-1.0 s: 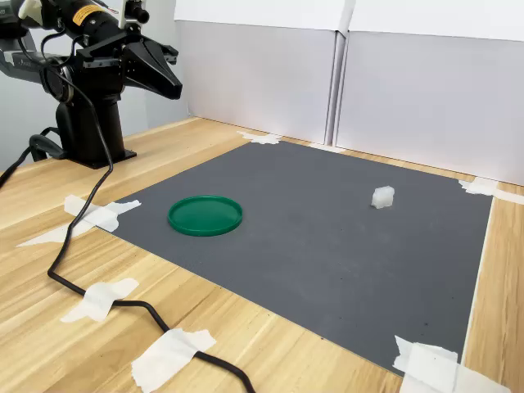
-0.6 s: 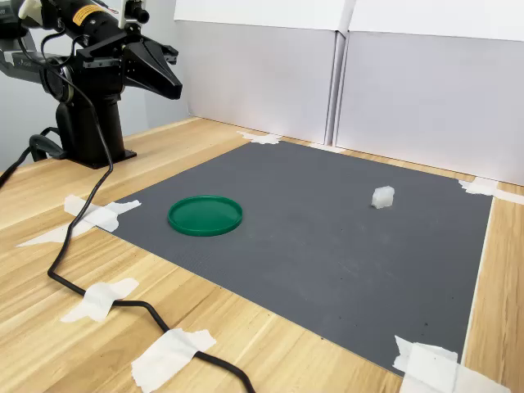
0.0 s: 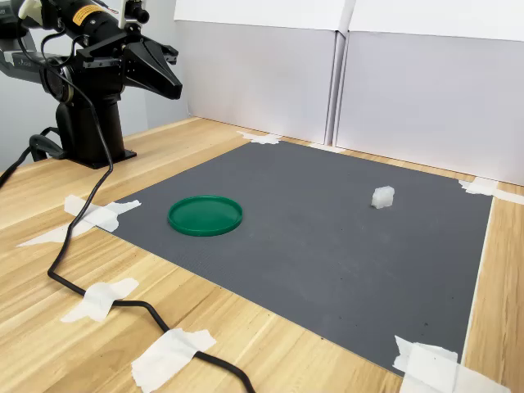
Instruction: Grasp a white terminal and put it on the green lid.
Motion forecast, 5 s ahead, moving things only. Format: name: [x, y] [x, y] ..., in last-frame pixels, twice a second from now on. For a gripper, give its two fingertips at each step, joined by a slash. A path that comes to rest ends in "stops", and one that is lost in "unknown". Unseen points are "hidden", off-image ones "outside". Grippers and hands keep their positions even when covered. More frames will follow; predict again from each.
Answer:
black gripper: [175, 98]/[179, 96] [175, 98]/[179, 96] [175, 98]/[179, 96] [175, 80]/[179, 77] [188, 66]/[193, 64] [219, 99]/[227, 93] [241, 125]/[257, 111] [323, 133]/[332, 121] [378, 171]/[381, 156] [382, 201]/[385, 185] [382, 206]/[384, 196]

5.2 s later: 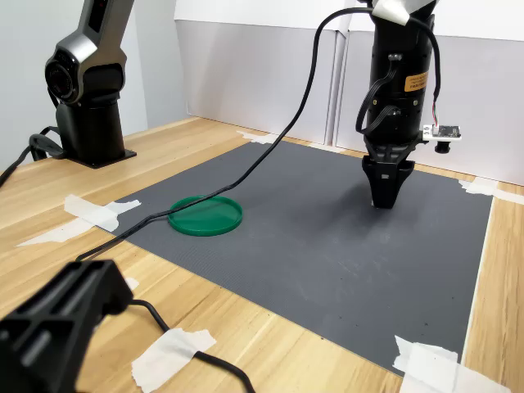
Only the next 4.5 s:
white terminal block: [382, 197] [317, 180] [253, 163] [205, 160] [197, 179] [207, 194] [208, 201] [206, 209] [204, 216] [203, 221]
black gripper: [382, 208]/[384, 201] [319, 188]/[323, 181] [256, 168]/[261, 162] [209, 163]/[216, 158] [202, 183]/[210, 177] [213, 197]/[220, 190] [213, 189]/[220, 182] [214, 134]/[220, 128] [214, 78]/[219, 73] [215, 45]/[219, 41]

